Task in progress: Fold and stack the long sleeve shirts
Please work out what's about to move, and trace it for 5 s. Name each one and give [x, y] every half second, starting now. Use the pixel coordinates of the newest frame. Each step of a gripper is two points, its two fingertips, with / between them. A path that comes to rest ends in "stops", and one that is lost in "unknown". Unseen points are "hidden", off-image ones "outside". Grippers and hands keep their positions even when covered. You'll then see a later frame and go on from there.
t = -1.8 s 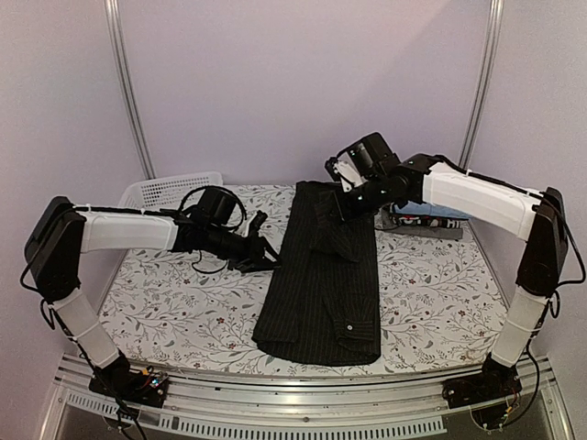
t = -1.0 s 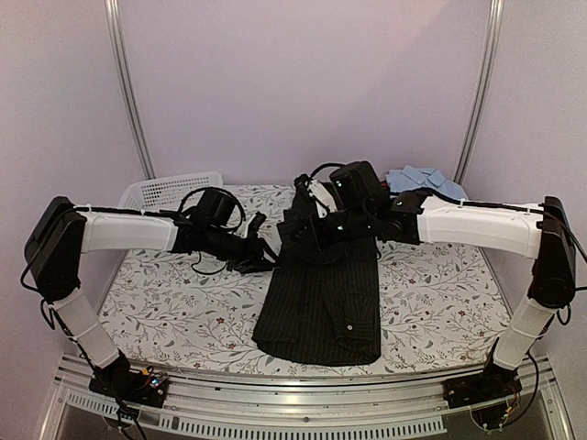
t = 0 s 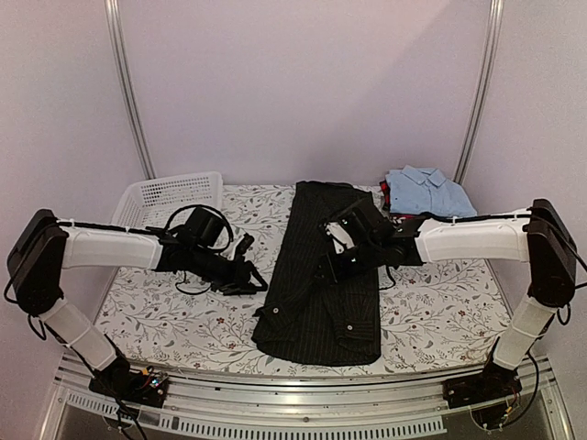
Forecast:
robot's left gripper: [257, 291]/[267, 288] [259, 299]/[270, 297] [260, 294]/[271, 294] [269, 287]/[281, 287] [285, 261]/[295, 262] [289, 258]/[294, 259] [291, 256]/[291, 256] [291, 252]/[291, 252] stops
robot's right gripper: [313, 276]/[327, 273] [326, 259]/[341, 264] [325, 262]/[342, 270] [324, 264]/[339, 273] [330, 264]/[342, 271] [332, 259]/[335, 262] [331, 261]/[340, 267] [329, 260]/[339, 267] [327, 268]/[334, 273] [332, 265]/[332, 265] [339, 262]/[339, 262]

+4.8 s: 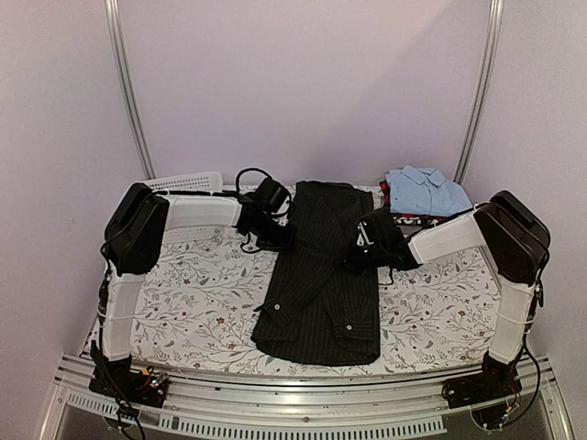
robot's left gripper: [291, 249]/[291, 249] [292, 251]/[292, 251] [283, 252]/[295, 252] [254, 232]/[269, 231] [241, 233]/[256, 232] [242, 236]/[256, 235] [242, 239]/[255, 237] [243, 242]/[256, 240] [244, 249]/[257, 247] [248, 273]/[262, 270] [266, 269]/[279, 267]
robot's right gripper: [335, 262]/[335, 262] [339, 252]/[341, 254] [320, 266]/[337, 266] [274, 297]/[295, 288] [275, 322]/[294, 312] [282, 325]/[292, 319] [288, 323]/[288, 323] [290, 322]/[290, 322] [288, 337]/[292, 335] [315, 301]/[336, 294] [370, 261]/[383, 264]

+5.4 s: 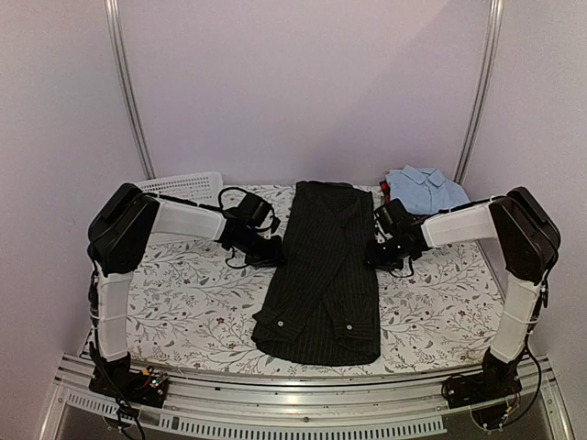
black pinstriped long sleeve shirt: [324, 280] [309, 279] [300, 278] [298, 278] [298, 278] [297, 280] [294, 288] [293, 295] stops
robot's left gripper: [281, 264]/[285, 264] [261, 269]/[261, 269] [246, 264]/[255, 262] [245, 254]/[254, 252] [271, 251]/[279, 249] [321, 275]/[330, 276] [302, 309]/[310, 310] [299, 320]/[307, 322] stops
robot's right gripper: [364, 263]/[372, 265] [348, 253]/[352, 253] [352, 252]/[362, 254] [324, 196]/[332, 198] [323, 199]/[333, 203] [326, 205]/[337, 210] [328, 207]/[340, 213] [321, 199]/[333, 204] [322, 208]/[331, 213] [326, 209]/[327, 210] [324, 202]/[326, 205]

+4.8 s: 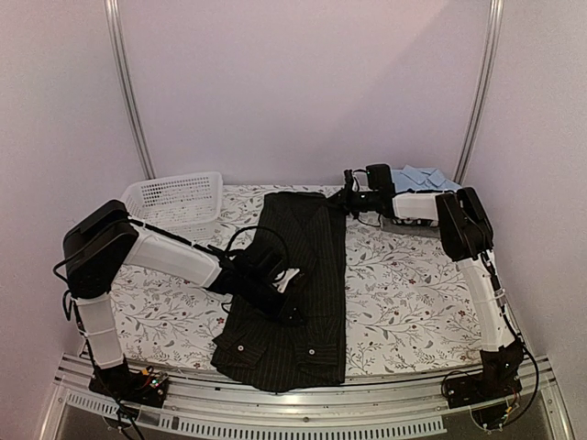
black pinstriped long sleeve shirt: [291, 297] [291, 297] [291, 297] [291, 297] [291, 297] [295, 290] [301, 272] stops
robot's left gripper: [298, 323]/[306, 324] [298, 323]/[306, 325] [302, 317]/[310, 319] [295, 278]/[303, 278] [295, 260]/[303, 259] [307, 249]/[314, 247] [310, 229]/[318, 226] [272, 242]/[283, 239] [269, 312]/[283, 314] [269, 325]/[285, 329] [268, 323]/[275, 326]
robot's right gripper: [325, 203]/[325, 203] [331, 207]/[338, 212] [325, 194]/[328, 195] [323, 216]/[324, 216] [320, 209]/[331, 213] [329, 200]/[355, 206] [347, 244]/[376, 249] [344, 296]/[375, 300] [346, 314]/[379, 320] [350, 312]/[383, 319] [351, 315]/[384, 322]

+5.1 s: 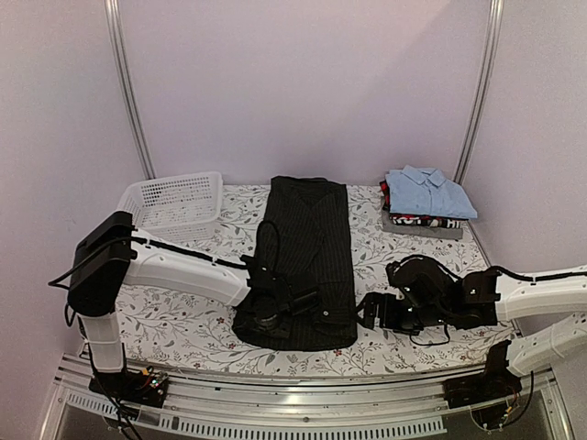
black pinstriped long sleeve shirt: [302, 270] [302, 270] [302, 270] [302, 270] [302, 270] [303, 271] [306, 271] [306, 271] [306, 271] [306, 268] [306, 248]
robot's left gripper: [268, 323]/[274, 325] [275, 322]/[275, 322] [287, 320]/[287, 320] [276, 308]/[291, 311] [225, 306]/[240, 303] [236, 317]/[249, 313] [253, 324]/[261, 322] [253, 326]/[264, 322] [256, 324]/[265, 321] [261, 316]/[261, 316] [266, 249]/[266, 249]
robot's right gripper: [352, 316]/[384, 322] [352, 315]/[384, 322] [351, 316]/[384, 323] [344, 311]/[370, 318] [345, 314]/[365, 322] [343, 319]/[361, 329] [342, 318]/[356, 327] [346, 318]/[356, 326] [350, 318]/[359, 325] [352, 317]/[352, 317] [345, 255]/[345, 255]

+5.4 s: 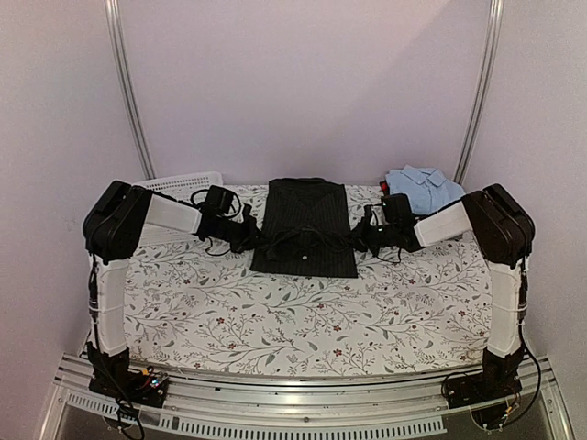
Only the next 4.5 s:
black pinstriped long sleeve shirt: [305, 230] [305, 244] [305, 256] [305, 264] stops
robot's left gripper: [268, 242]/[268, 241] [265, 264]/[265, 264] [259, 284]/[259, 284] [253, 279]/[263, 272] [245, 262]/[263, 253] [239, 287]/[242, 286] [250, 295]/[251, 295] [265, 273]/[267, 273] [260, 255]/[267, 253] [249, 260]/[256, 258]
robot's right gripper: [341, 240]/[341, 240] [343, 262]/[343, 262] [350, 283]/[351, 283] [347, 272]/[352, 278] [345, 249]/[361, 260] [336, 277]/[344, 278] [327, 294]/[331, 294] [330, 297]/[337, 296] [312, 261]/[324, 260] [310, 244]/[326, 243]

